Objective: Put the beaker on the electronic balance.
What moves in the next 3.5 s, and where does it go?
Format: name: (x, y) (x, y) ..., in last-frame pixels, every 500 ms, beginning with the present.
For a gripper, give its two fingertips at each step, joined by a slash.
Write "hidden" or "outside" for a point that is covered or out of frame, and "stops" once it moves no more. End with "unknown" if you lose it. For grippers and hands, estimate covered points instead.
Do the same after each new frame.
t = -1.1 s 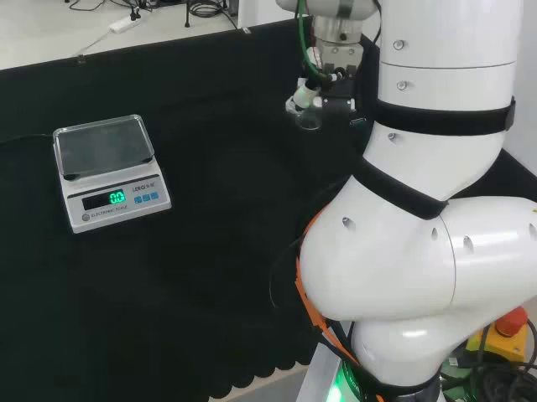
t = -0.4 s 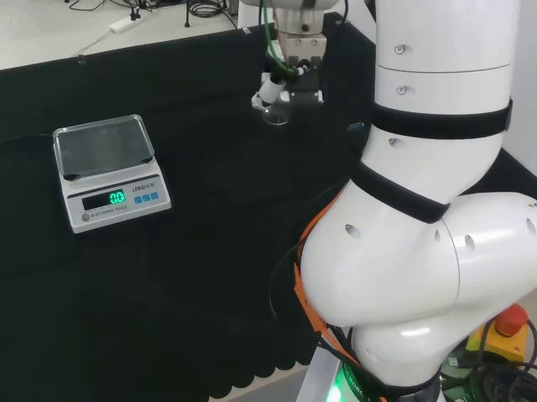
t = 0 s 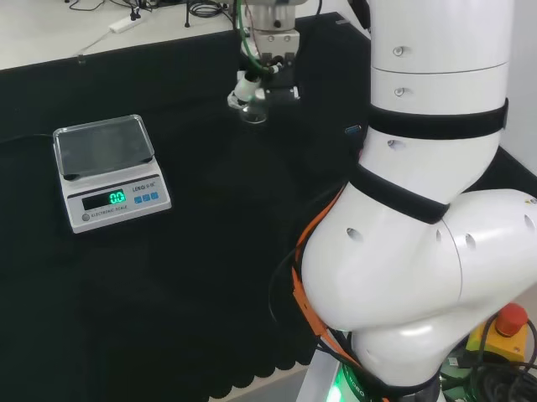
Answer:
small clear glass beaker: (253, 108) (234, 104) (216, 101) (179, 103) (142, 104) (119, 120) (111, 135) (109, 143)
robot gripper: (235, 103)/(260, 96) (216, 99)/(241, 91) (196, 97)/(221, 88) (157, 100)/(182, 90) (119, 103)/(144, 93) (95, 119)/(119, 106) (87, 133)/(110, 120) (84, 141)/(107, 126)

